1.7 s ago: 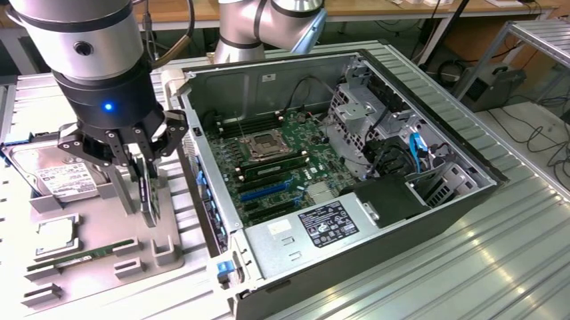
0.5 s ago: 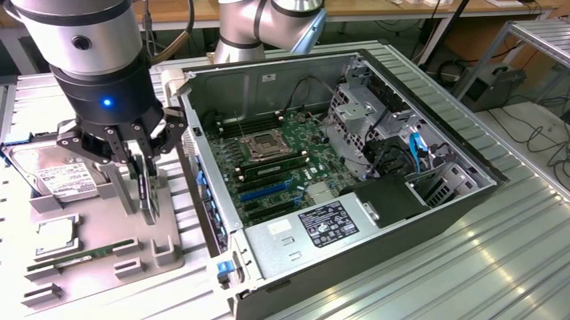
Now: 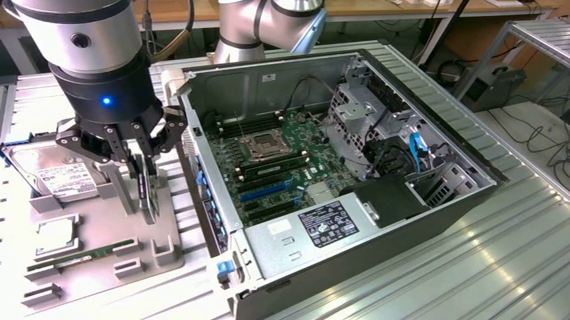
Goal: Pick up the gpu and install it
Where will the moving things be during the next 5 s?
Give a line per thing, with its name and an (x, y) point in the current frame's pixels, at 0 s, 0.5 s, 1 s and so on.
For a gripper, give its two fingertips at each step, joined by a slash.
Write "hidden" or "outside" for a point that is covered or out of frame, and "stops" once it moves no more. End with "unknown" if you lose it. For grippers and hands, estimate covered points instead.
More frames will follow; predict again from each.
graphics card: (144, 181) (144, 181) (144, 180) (143, 180) (142, 174) (140, 166) (139, 163) stops
robot gripper: (134, 178)/(153, 174) (134, 177)/(153, 173) (134, 176)/(152, 172) (134, 175)/(152, 172) (131, 170)/(151, 166) (128, 162)/(148, 158) (126, 159)/(147, 155) stops

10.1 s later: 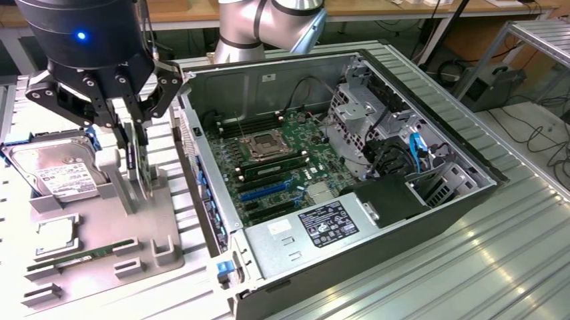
graphics card: (134, 151) (134, 150) (134, 149) (134, 148) (133, 146) (132, 144) (132, 142) (131, 140) (130, 137) stops
robot gripper: (122, 148)/(143, 144) (121, 146)/(143, 143) (121, 145)/(142, 142) (120, 144)/(142, 141) (120, 142)/(142, 139) (120, 140)/(141, 137) (119, 138)/(140, 135) (118, 135)/(139, 133) (117, 133)/(139, 130) (116, 130)/(138, 128) (115, 128)/(137, 125)

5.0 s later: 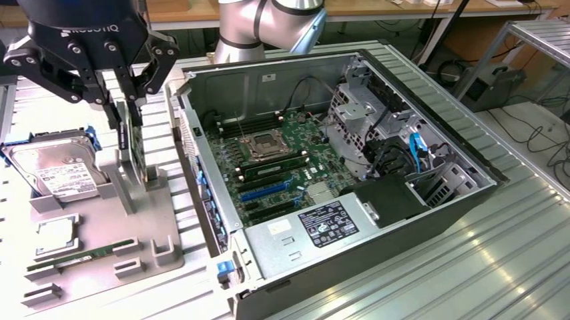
graphics card: (129, 133) (130, 133) (132, 132) (134, 131) (137, 131) (141, 130) (144, 129) (149, 128) (153, 127) (158, 126) (162, 125)
robot gripper: (115, 128)/(137, 125) (116, 127)/(138, 125) (118, 127)/(140, 124) (121, 126)/(143, 123) (126, 125)/(147, 123) (129, 125)/(150, 123) (132, 125)/(153, 122) (136, 124)/(157, 121) (140, 123)/(161, 121) (144, 123)/(165, 120) (148, 122)/(168, 120)

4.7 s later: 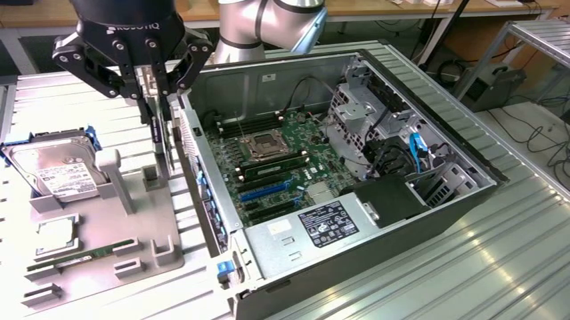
graphics card: (160, 125) (163, 125) (167, 124) (170, 124) (174, 123) (178, 122) (183, 121) (189, 120) (193, 120) (198, 119) (203, 118)
robot gripper: (146, 123)/(167, 120) (149, 122)/(170, 119) (153, 122)/(173, 119) (156, 121)/(176, 118) (160, 120)/(180, 118) (165, 119)/(184, 117) (169, 119)/(189, 116) (174, 118)/(194, 115) (180, 117)/(199, 114) (186, 116)/(204, 113) (191, 116)/(209, 112)

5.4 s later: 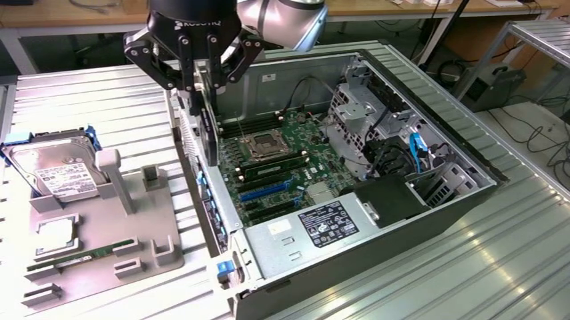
graphics card: (207, 118) (212, 118) (218, 118) (224, 118) (231, 119) (238, 119) (245, 119) (252, 119) (260, 119) (268, 120) (274, 121)
robot gripper: (195, 115)/(213, 111) (201, 114)/(219, 110) (208, 113)/(225, 110) (214, 113)/(231, 109) (221, 113)/(238, 109) (228, 112)/(244, 109) (235, 112)/(251, 109) (242, 112)/(258, 108) (250, 112)/(265, 109) (258, 113)/(273, 109) (265, 114)/(278, 110)

